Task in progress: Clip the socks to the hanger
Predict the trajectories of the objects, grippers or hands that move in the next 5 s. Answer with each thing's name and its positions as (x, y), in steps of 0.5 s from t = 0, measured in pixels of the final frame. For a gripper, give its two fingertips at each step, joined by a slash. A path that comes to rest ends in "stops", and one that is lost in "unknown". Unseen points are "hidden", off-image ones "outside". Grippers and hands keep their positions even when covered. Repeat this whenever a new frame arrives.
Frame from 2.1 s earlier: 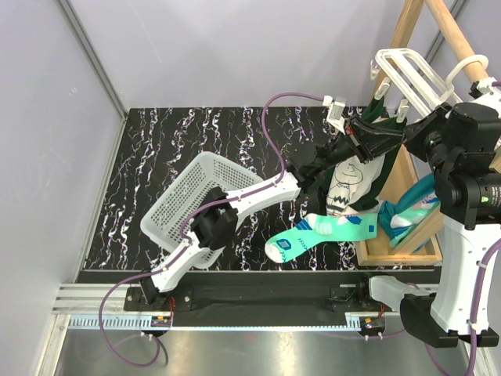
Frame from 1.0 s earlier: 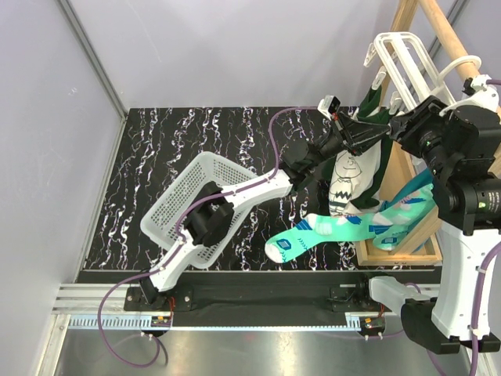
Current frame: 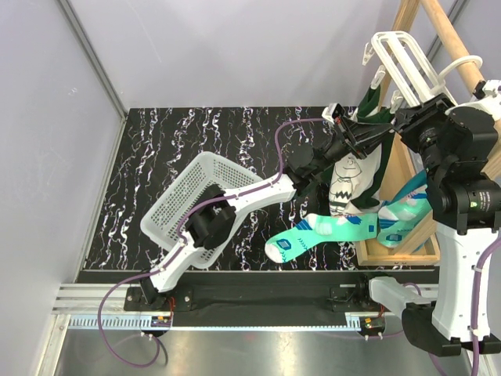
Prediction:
white plastic clip hanger: (434, 94) (436, 95) (437, 96) (434, 94) (434, 95) (434, 96) (438, 97) (444, 98) stops
robot's left gripper: (390, 124)/(390, 124) (391, 124)/(390, 123) (391, 125)/(391, 124) (392, 125)/(391, 124) (396, 129)/(396, 129) (396, 128)/(396, 128) (397, 130)/(394, 127) (368, 141)/(365, 134) (347, 199)/(354, 205) (346, 226)/(352, 243) (352, 214)/(357, 229)
robot's right gripper: (401, 110)/(411, 119) (408, 112)/(408, 112) (405, 108)/(413, 116) (404, 113)/(417, 125) (404, 111)/(417, 123) (407, 111)/(415, 119) (409, 112)/(415, 118) (417, 112)/(423, 118) (415, 114)/(421, 119) stops

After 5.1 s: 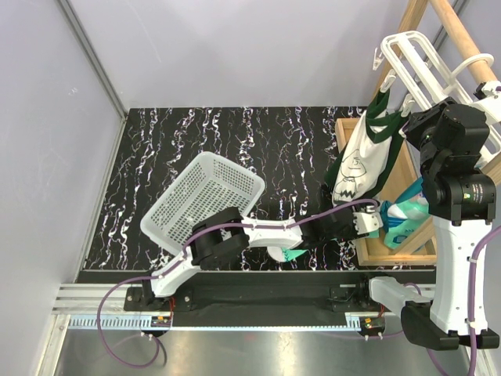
mint green patterned sock: (320, 234) (317, 237) (336, 217) (360, 189) (368, 180) (370, 175) (368, 178) (372, 173) (370, 178) (367, 174) (368, 171)
robot's left gripper: (352, 216)/(357, 228) (348, 224)/(348, 224) (346, 201)/(346, 201) (368, 162)/(368, 162) (374, 164)/(374, 164) (377, 153)/(377, 153) (372, 156)/(372, 156) (378, 148)/(378, 148) (374, 154)/(374, 154) (372, 151)/(372, 151) (372, 148)/(372, 148)

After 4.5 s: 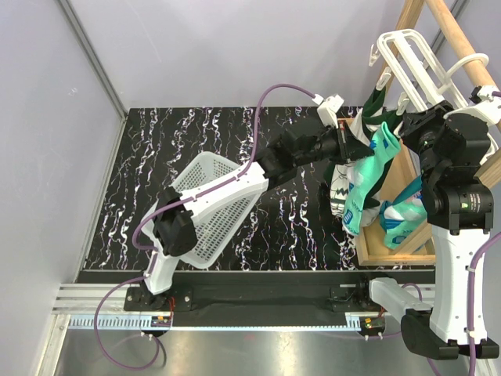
mint green patterned sock: (367, 174) (368, 171) (368, 169) (367, 168) (367, 169) (350, 173) (339, 173) (359, 169) stops
white plastic clip hanger: (438, 95) (438, 95) (438, 95) (438, 95) (437, 95) (436, 94) (434, 93) (431, 91) (429, 90) stops
robot's left gripper: (372, 151)/(372, 151) (372, 148)/(372, 148) (371, 147)/(371, 147) (371, 146)/(371, 146) (371, 147)/(371, 147) (345, 160)/(345, 160) (332, 156)/(332, 156) (353, 151)/(353, 151) (358, 156)/(358, 156) (362, 153)/(362, 153) (364, 151)/(364, 151)
robot's right gripper: (408, 116)/(413, 120) (407, 116)/(413, 120) (407, 116)/(413, 120) (407, 116)/(412, 120) (407, 116)/(412, 120) (406, 116)/(412, 120) (402, 116)/(408, 119) (397, 115)/(403, 118) (394, 113)/(400, 117) (391, 113)/(397, 116) (389, 113)/(394, 116)

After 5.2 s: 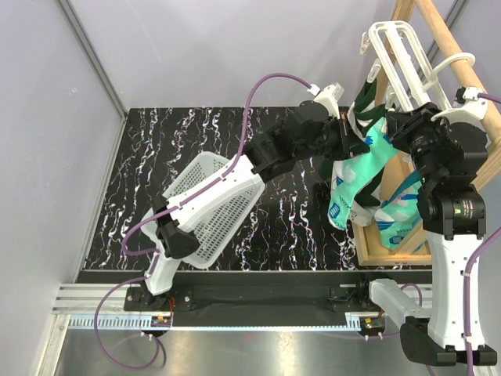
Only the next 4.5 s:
mint green patterned sock: (361, 168) (363, 167) (366, 168) (365, 172) (373, 180) (373, 184) (379, 180) (382, 177) stops
white plastic clip hanger: (425, 89) (425, 89) (426, 89) (433, 95) stops
robot's left gripper: (367, 148)/(367, 148) (371, 142)/(371, 142) (373, 140)/(373, 140) (367, 140)/(376, 138) (334, 163)/(354, 161) (283, 175)/(303, 178) (250, 198)/(269, 203) (197, 202)/(215, 199) (207, 219)/(217, 218) (213, 219)/(220, 221)
robot's right gripper: (389, 114)/(394, 116) (388, 114)/(393, 117) (389, 114)/(396, 117) (371, 120)/(396, 132) (378, 138)/(408, 154) (373, 143)/(402, 156) (343, 121)/(370, 128) (275, 179)/(300, 179) (294, 216)/(312, 218) (305, 216)/(320, 220)

